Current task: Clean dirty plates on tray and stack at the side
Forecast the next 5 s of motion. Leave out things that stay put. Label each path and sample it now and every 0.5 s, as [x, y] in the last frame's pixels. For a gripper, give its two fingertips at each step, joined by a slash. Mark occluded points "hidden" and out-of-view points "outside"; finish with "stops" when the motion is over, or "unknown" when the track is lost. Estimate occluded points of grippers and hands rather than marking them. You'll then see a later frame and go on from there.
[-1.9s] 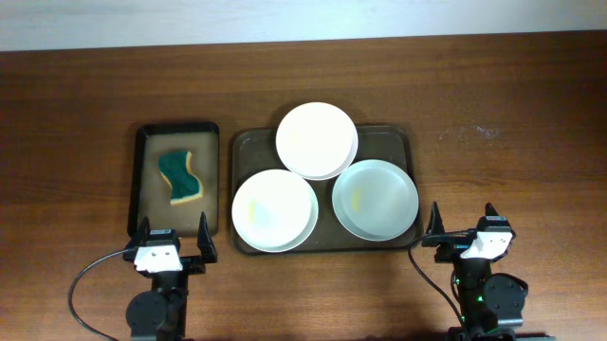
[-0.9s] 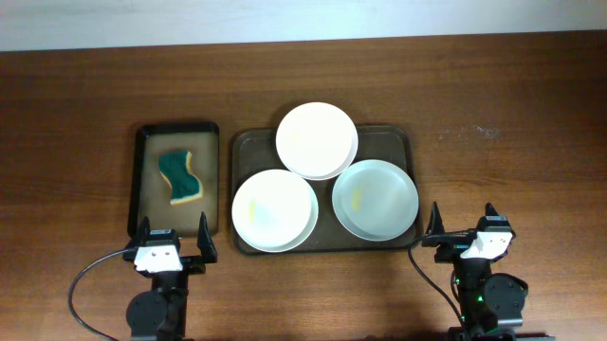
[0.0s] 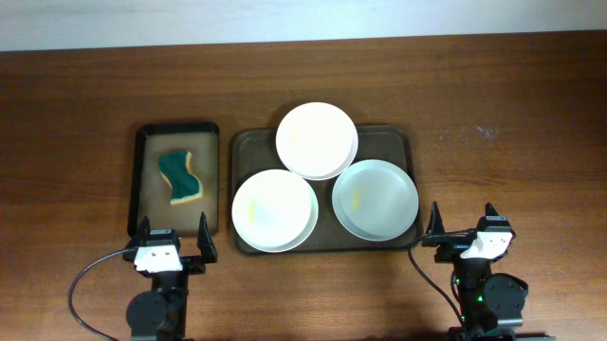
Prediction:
robot's left gripper: [149, 218]/[201, 213] [203, 209]/[246, 229] [195, 222]/[245, 275] [171, 140]/[228, 163] [154, 133]/[206, 132] [144, 182]/[186, 164] [162, 198]/[200, 181] [171, 198]/[198, 186] [175, 208]/[195, 199] [165, 198]/[203, 182] [183, 181]/[183, 181]

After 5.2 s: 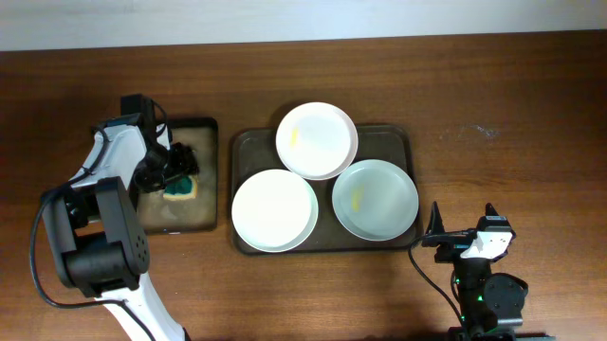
green and yellow sponge: [178, 176] [178, 176] [178, 176] [178, 176] [177, 176] [174, 175] [165, 165] [154, 144] [155, 139] [148, 139] [151, 131]
robot's left gripper: [166, 186]/[199, 172] [161, 169]/[198, 154] [178, 162]/[179, 161] [161, 187]/[200, 171] [182, 193]/[182, 193] [154, 186]/[193, 172] [170, 178]/[170, 178] [155, 144]/[155, 144] [151, 134]/[151, 134] [156, 151]/[156, 151] [158, 162]/[158, 162]

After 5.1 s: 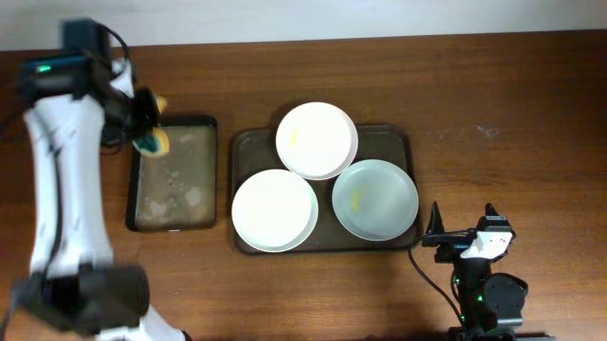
green and yellow sponge: [152, 129] [242, 173] [252, 189] [263, 205] [269, 214] [269, 214] [269, 214] [269, 214] [274, 207] [280, 208] [286, 210]
robot's left gripper: [151, 129]/[152, 129] [239, 173]/[239, 173] [269, 219]/[269, 219] [270, 215]/[270, 215] [270, 215]/[270, 215] [270, 215]/[270, 215] [270, 215]/[270, 215] [270, 215]/[270, 215] [273, 207]/[273, 207] [263, 212]/[298, 203] [270, 209]/[297, 203]
robot's right gripper: [435, 204]/[485, 205] [435, 204]/[485, 205] [435, 204]/[485, 205] [407, 216]/[440, 194] [439, 183]/[490, 178] [369, 161]/[390, 161] [309, 192]/[324, 188] [306, 195]/[322, 191] [308, 197]/[322, 194] [315, 199]/[317, 198] [315, 198]/[317, 198]

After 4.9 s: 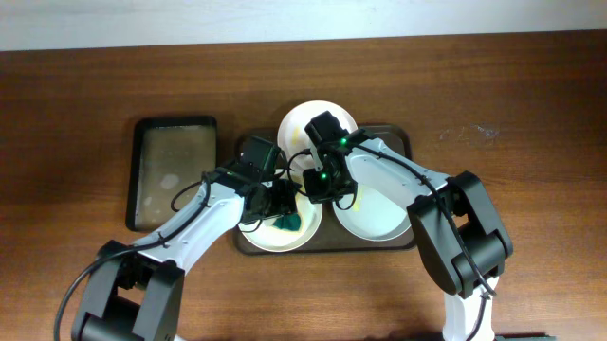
green and yellow sponge: [285, 210] [286, 210] [286, 209] [277, 209] [267, 209] [273, 209] [275, 211] [256, 211] [272, 195] [266, 196] [248, 183]
robot's left gripper: [267, 210]/[295, 203] [277, 204]/[296, 200] [287, 203]/[287, 203] [261, 206]/[261, 206] [272, 198]/[272, 198] [270, 208]/[289, 205] [272, 211]/[273, 211] [241, 208]/[241, 208] [272, 187]/[272, 187] [252, 202]/[252, 202] [223, 190]/[224, 190]

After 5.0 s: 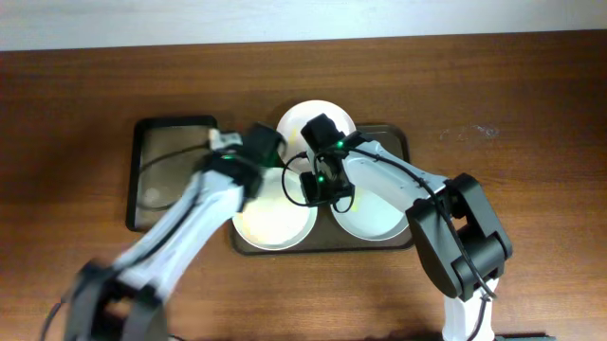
green and yellow sponge: [247, 182] [193, 193] [192, 194] [192, 194] [193, 194] [193, 194] [195, 195] [198, 195] [198, 195] [202, 193] [223, 187]
white plate: [274, 208] [287, 190] [292, 157] [295, 145] [362, 130] [440, 131] [462, 140] stops
pale pink plate: [316, 139] [316, 139] [316, 139] [316, 139] [316, 139] [316, 139] [316, 139] [316, 139] [312, 143] [294, 164] [276, 196]
robot's left gripper: [221, 186]/[221, 186] [181, 185]/[181, 185] [181, 187]/[181, 187] [181, 187]/[182, 187] [182, 187]/[182, 187] [182, 187]/[182, 187] [184, 185]/[184, 185] [190, 188]/[190, 188] [190, 189]/[190, 188] [191, 187]/[191, 187] [222, 182]/[222, 182]
robot's right gripper: [314, 201]/[314, 201] [325, 174]/[326, 173] [320, 139]/[320, 139] [323, 128]/[323, 128] [384, 132]/[385, 132] [502, 147]/[502, 147] [464, 132]/[490, 151] [351, 133]/[380, 129] [346, 146]/[365, 143] [331, 157]/[331, 157] [302, 185]/[314, 182]

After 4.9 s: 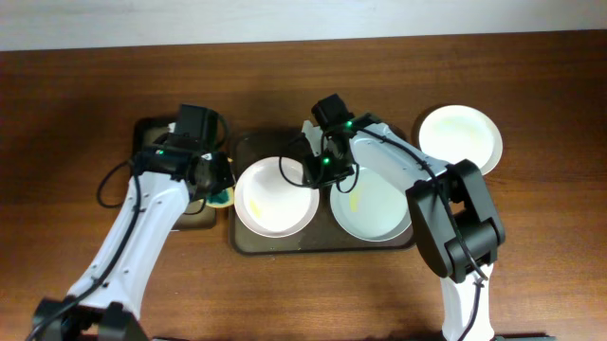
green and yellow sponge: [218, 186] [242, 190] [260, 194] [255, 191] [250, 187] [252, 184] [266, 179] [242, 171] [193, 168] [178, 173] [171, 179]
pale pink plate: [277, 197] [275, 191] [273, 186] [273, 185] [272, 183] [273, 182] [274, 182] [275, 181] [303, 158] [303, 144] [294, 133]
robot's left gripper: [213, 181]/[213, 180] [253, 191]/[253, 191] [262, 188]/[262, 188] [265, 187]/[270, 186] [243, 186]/[248, 185] [256, 166]/[256, 166] [268, 173]/[268, 173] [229, 174]/[229, 174] [179, 159]/[179, 159] [161, 173]/[161, 173] [162, 175]/[162, 175]
robot's right gripper: [305, 184]/[316, 181] [309, 183]/[309, 183] [312, 179]/[312, 179] [313, 179]/[313, 179] [313, 179]/[314, 179] [313, 178]/[313, 178] [314, 178]/[314, 178] [313, 177]/[313, 177] [343, 139]/[343, 139] [308, 120]/[308, 120] [303, 116]/[304, 116]

